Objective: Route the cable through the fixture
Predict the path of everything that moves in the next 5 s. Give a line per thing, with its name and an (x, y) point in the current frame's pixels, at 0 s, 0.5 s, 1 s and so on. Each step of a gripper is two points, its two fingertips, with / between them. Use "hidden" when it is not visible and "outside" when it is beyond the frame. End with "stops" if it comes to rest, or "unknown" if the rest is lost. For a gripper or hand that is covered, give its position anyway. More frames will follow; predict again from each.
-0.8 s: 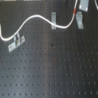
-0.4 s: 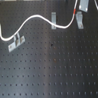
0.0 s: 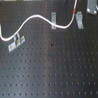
robot gripper: outside outside outside (79, 10)/(80, 11) (77, 11)/(79, 12) (75, 13)/(77, 13) (76, 14)/(77, 14) (76, 14)/(78, 14) (77, 13)/(78, 13) (76, 13)/(78, 13) (76, 12)/(78, 12)

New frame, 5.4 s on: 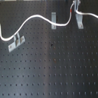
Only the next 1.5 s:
robot gripper: (75, 11)/(77, 11) (74, 12)/(76, 12) (73, 13)/(75, 13) (73, 14)/(75, 14)

